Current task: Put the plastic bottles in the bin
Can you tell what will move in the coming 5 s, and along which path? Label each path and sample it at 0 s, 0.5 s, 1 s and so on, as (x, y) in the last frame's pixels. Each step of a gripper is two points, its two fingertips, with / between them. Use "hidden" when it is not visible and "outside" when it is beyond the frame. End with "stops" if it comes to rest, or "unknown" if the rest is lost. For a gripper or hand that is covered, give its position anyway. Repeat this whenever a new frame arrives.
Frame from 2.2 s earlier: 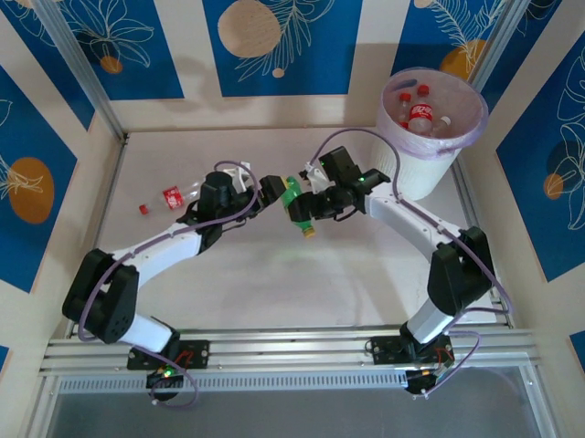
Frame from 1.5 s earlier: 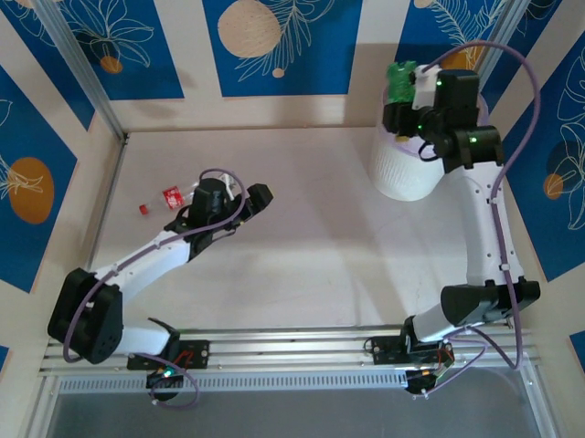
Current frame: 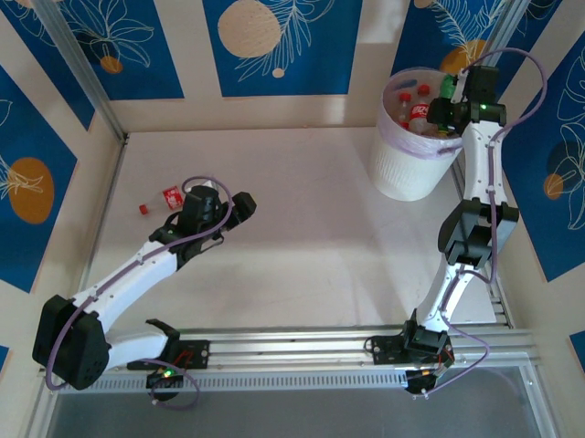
green plastic bottle: (446, 104) (442, 109) (450, 122) stops
clear bottle with red label: (178, 195) (178, 195) (178, 195) (178, 195) (178, 195) (179, 195) (182, 194) (184, 190) (187, 187) (192, 186) (199, 183)
robot's left gripper: (226, 217)/(249, 202) (226, 218)/(248, 202) (224, 219)/(247, 203) (214, 220)/(237, 203) (176, 195)/(206, 181) (172, 183)/(203, 189) (168, 186)/(197, 193) (176, 186)/(194, 189) (172, 188)/(202, 192) (182, 182)/(206, 182) (188, 182)/(201, 180)
robot's right gripper: (436, 114)/(456, 118) (427, 113)/(455, 118) (425, 100)/(457, 105) (417, 90)/(453, 93) (383, 129)/(417, 128) (373, 172)/(404, 173) (373, 184)/(403, 184) (373, 186)/(402, 187) (370, 188)/(400, 188) (367, 191)/(397, 191) (366, 192)/(395, 192)

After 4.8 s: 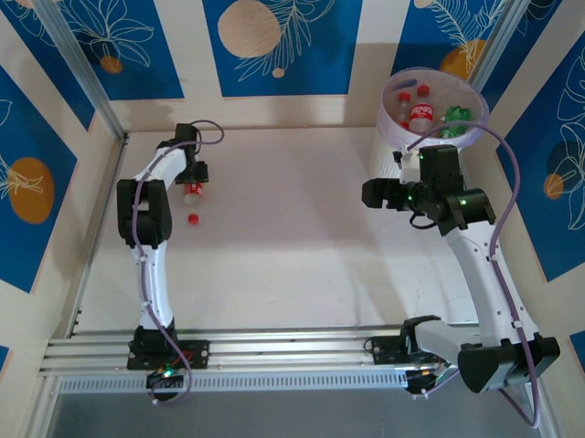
clear bottle with red label: (193, 185) (207, 180) (251, 190) (273, 195) (280, 195) (315, 170) (375, 114) (428, 62) (437, 68) (428, 93) (415, 106)
robot's left gripper: (187, 181)/(201, 180) (201, 172)/(212, 167) (252, 179)/(258, 172) (274, 180)/(278, 173) (283, 182)/(287, 175) (273, 181)/(282, 165) (253, 181)/(265, 167) (249, 195)/(262, 181) (247, 196)/(260, 183) (248, 201)/(263, 188) (249, 203)/(264, 189)
robot's right gripper: (367, 192)/(397, 191) (352, 193)/(378, 192) (301, 206)/(322, 201) (273, 218)/(293, 213) (272, 214)/(285, 212) (285, 209)/(298, 207) (349, 140)/(367, 138) (413, 77)/(434, 77) (421, 88)/(440, 88) (411, 108)/(435, 110) (428, 79)/(454, 81)

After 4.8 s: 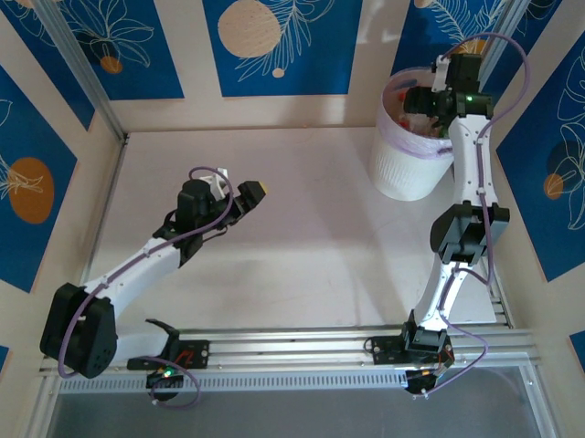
clear bottle with red label: (417, 106) (413, 106) (410, 106) (404, 106) (401, 105) stops
robot's left gripper: (249, 203)/(264, 189) (249, 203)/(264, 189) (248, 203)/(264, 189) (234, 204)/(252, 190) (200, 201)/(227, 190) (155, 224)/(190, 217) (153, 228)/(186, 224) (161, 210)/(194, 208) (168, 209)/(200, 208) stops
robot's right gripper: (414, 102)/(441, 104) (426, 83)/(442, 85) (417, 93)/(430, 94) (418, 84)/(440, 85) (380, 126)/(418, 122) (348, 212)/(379, 205) (366, 210)/(397, 207) (363, 205)/(393, 201) (371, 205)/(401, 204) stops

